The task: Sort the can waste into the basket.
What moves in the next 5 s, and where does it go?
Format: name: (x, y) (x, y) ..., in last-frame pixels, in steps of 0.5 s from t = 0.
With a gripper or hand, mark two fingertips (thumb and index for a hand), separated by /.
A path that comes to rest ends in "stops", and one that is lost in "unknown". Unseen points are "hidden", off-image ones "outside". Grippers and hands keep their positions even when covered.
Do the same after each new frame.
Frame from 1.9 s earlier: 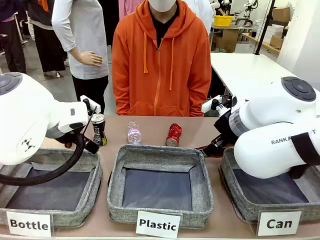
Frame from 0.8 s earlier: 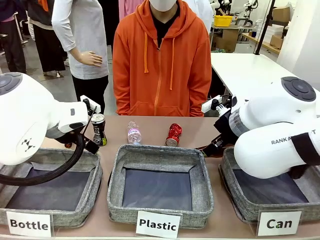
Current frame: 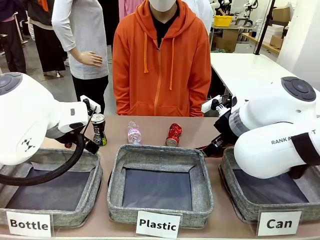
small plastic bottle with pink label and blue cap: (134, 134) (134, 134) (134, 134) (134, 134) (134, 134) (134, 134) (134, 134) (134, 134) (138, 126) (157, 156) (163, 187)
hand on the left: outside outside outside outside outside outside outside (142, 130)/(138, 134) (146, 122)/(142, 121) (162, 148)/(153, 153) (167, 170)/(159, 175)
robot's left gripper: (96, 151)/(78, 140) (107, 144)/(92, 132) (52, 116)/(52, 105) outside outside outside stops
robot's right gripper: (221, 141)/(204, 153) (219, 130)/(202, 140) (268, 112)/(249, 111) outside outside outside outside outside (266, 100)/(243, 99) (235, 100)/(212, 104) (306, 112)/(291, 99)

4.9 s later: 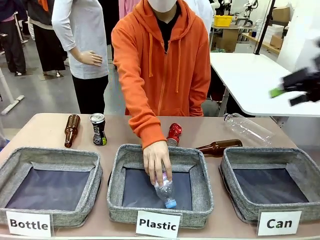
small plastic bottle with pink label and blue cap: (164, 187) (158, 186) stops
brown glass bottle: (220, 149) (220, 149) (220, 149) (220, 149) (220, 149) (220, 149) (220, 149) (204, 128) (188, 108) (162, 104) (118, 125)
hand on the left: (170, 180)/(161, 185) (156, 132)/(149, 135) (147, 103)/(142, 106) outside outside outside outside outside outside (135, 106)/(130, 111) (107, 123)/(94, 127)
hand on the right: outside outside outside outside (179, 117)/(182, 122) (182, 121)/(190, 125) (208, 142)/(218, 144) (196, 124)/(201, 127) (185, 106)/(185, 111) (178, 95)/(175, 101) outside
robot's right gripper: (288, 106)/(271, 96) outside outside/(312, 107) (266, 109)/(245, 101) (225, 114)/(202, 114) (206, 120)/(184, 122) (219, 104)/(195, 104) outside/(301, 98) outside outside (295, 123)/(269, 115)

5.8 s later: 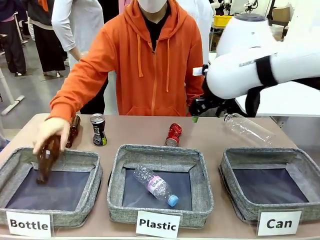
brown glass bottle: (48, 158) (56, 187) stops
crushed red can: (174, 135) (174, 135) (173, 135) (173, 136) (174, 136) (177, 137) (177, 136) (177, 135) (177, 134) (183, 127) (219, 108)
hand on the left: (62, 151)/(36, 153) (64, 175)/(50, 187) (87, 135)/(77, 142) (105, 104)/(98, 107) outside outside outside outside outside outside outside
robot's right gripper: (219, 117)/(197, 120) (197, 130)/(177, 134) (192, 137)/(172, 141) (192, 137)/(172, 140) (190, 130)/(169, 131) (183, 134)/(162, 132) (182, 139)/(163, 136) (174, 140)/(172, 140) (177, 139)/(171, 139) (183, 131)/(178, 130) (209, 111)/(203, 111)

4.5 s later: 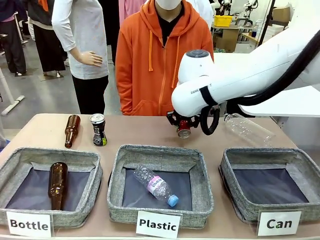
crushed red can: (183, 127) (219, 108) (276, 120) (309, 134) (304, 174) (296, 195) (297, 192) stops
large clear plastic bottle: (249, 130) (249, 130) (248, 131) (244, 130) (220, 128) (183, 151) (154, 181) (162, 172) (164, 171) stops
hand on the right: outside outside (233, 127)/(254, 128) (228, 123)/(250, 125) (205, 119)/(229, 120) (178, 135)/(192, 141) (162, 152)/(163, 163) (178, 117)/(179, 122) outside outside outside
robot's right gripper: (183, 131)/(178, 130) (209, 111)/(203, 111) (277, 131)/(276, 134) outside (319, 139)/outside (317, 137)/outside (313, 137)/(311, 148) outside/(309, 114) outside/(317, 92) outside/(311, 97) outside/(311, 97)

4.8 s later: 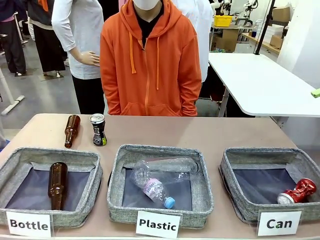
brown glass bottle: (72, 130) (72, 130) (72, 130) (72, 130) (72, 130) (62, 128) (40, 147) (35, 180) (40, 181) stops
hand on the left: outside outside (129, 115)/(124, 120) (99, 119)/(91, 123) (81, 125)/(68, 128) (71, 129)/(53, 130) (52, 145)/(28, 150) (44, 163)/(22, 172) (58, 113)/(57, 119) outside outside
robot's left gripper: outside outside (12, 95)/(15, 111) (37, 99)/(31, 97) (35, 99)/(31, 100) outside outside outside outside outside (30, 113)/(22, 104)

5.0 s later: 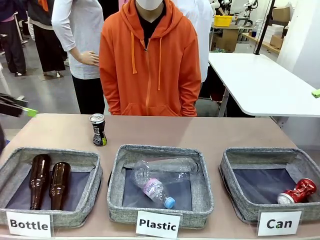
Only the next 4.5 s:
brown glass bottle: (59, 186) (59, 186) (59, 186) (59, 186) (65, 186) (71, 186) (76, 186) stops
brown glass bottle: (39, 181) (39, 181) (39, 181) (39, 181) (47, 181) (54, 181) (60, 181) (61, 181) stops
robot's left gripper: (30, 113)/(22, 104) (61, 118)/(55, 105) (62, 122)/(59, 109) (66, 136)/(71, 120) (78, 137)/(83, 124) (88, 137)/(92, 127) (94, 139)/(98, 129) (100, 139)/(104, 129) (104, 139)/(107, 132) (106, 138)/(108, 133)

